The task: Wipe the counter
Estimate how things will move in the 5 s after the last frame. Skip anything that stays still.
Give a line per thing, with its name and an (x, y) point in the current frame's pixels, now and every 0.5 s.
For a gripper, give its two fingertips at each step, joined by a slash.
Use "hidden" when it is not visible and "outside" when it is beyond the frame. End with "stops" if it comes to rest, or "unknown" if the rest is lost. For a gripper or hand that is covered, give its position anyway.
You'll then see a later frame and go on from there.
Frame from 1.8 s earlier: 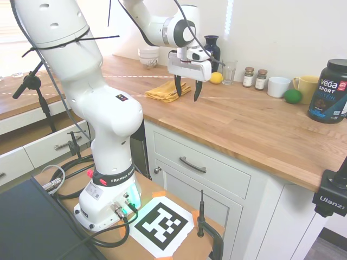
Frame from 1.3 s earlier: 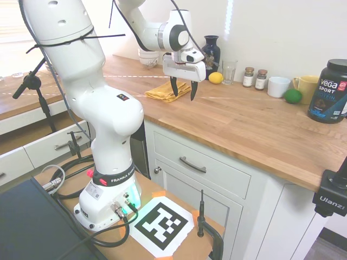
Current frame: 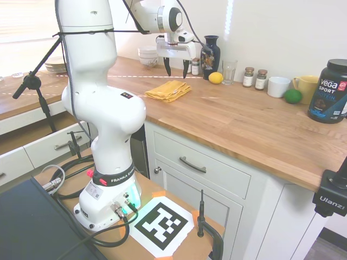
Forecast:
yellow cloth: (169, 91) (169, 91) (169, 92) (169, 92) (169, 91) (170, 91) (176, 92) (183, 95) (190, 97) (208, 102) (224, 107)
gripper: (184, 76)/(171, 73) (183, 76)/(171, 73) (182, 82)/(171, 79) (182, 85)/(171, 82) (182, 84)/(172, 82) (181, 84)/(176, 82) (179, 83)/(178, 83) (184, 84)/(184, 84) (201, 88)/(200, 88) (218, 93)/(217, 93) (233, 97)/(232, 97)

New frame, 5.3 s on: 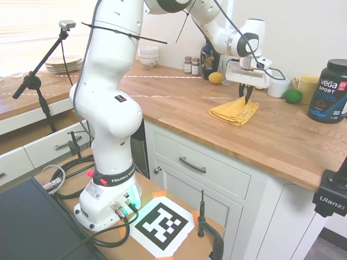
yellow cloth: (235, 111) (248, 115) (260, 118) (254, 115) (233, 107) (213, 101) (195, 96) (177, 91) (174, 90) stops
gripper: (243, 100)/(242, 100) (258, 104)/(257, 104) (272, 108)/(271, 107) (264, 104)/(262, 103) (243, 97)/(242, 97) (221, 92)/(220, 92) (204, 88)/(203, 88) (185, 84)/(185, 84) (182, 83)/(181, 83) (183, 83)/(179, 82) (184, 84)/(178, 82)

